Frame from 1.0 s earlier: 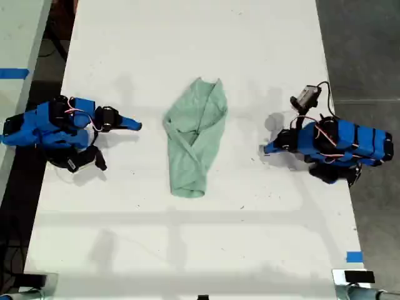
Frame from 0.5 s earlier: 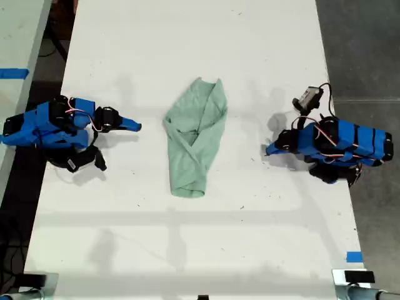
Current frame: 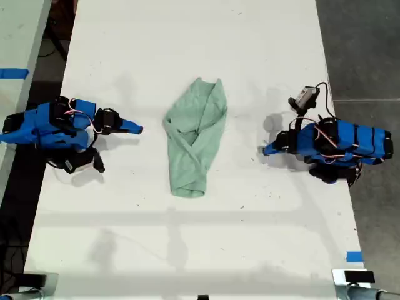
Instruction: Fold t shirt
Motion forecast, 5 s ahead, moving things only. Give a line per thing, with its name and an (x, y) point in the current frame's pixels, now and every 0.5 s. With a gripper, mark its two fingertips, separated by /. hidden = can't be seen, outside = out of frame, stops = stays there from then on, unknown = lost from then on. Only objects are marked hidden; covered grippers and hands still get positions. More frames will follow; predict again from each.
light green cloth: (195, 136) (195, 136) (195, 136) (195, 136) (195, 135) (192, 142) (189, 155) (192, 143) stops
robot's left gripper: (141, 131)/(141, 131) (164, 159)/(169, 160) (175, 184)/(183, 188) (178, 185)/(179, 186) (181, 186)/(182, 186) (182, 192)/(183, 192) (175, 184)/(176, 184) (190, 120)/(196, 120) (162, 71)/(164, 71) (138, 125)/(138, 125) (140, 147)/(141, 147)
robot's right gripper: (266, 150)/(266, 151) (239, 157)/(241, 157) (218, 179)/(228, 175) (212, 187)/(224, 181) (204, 184)/(215, 179) (204, 189)/(205, 188) (195, 181)/(197, 181) (209, 118)/(216, 120) (244, 100)/(260, 105) (258, 154)/(259, 154) (271, 161)/(271, 161)

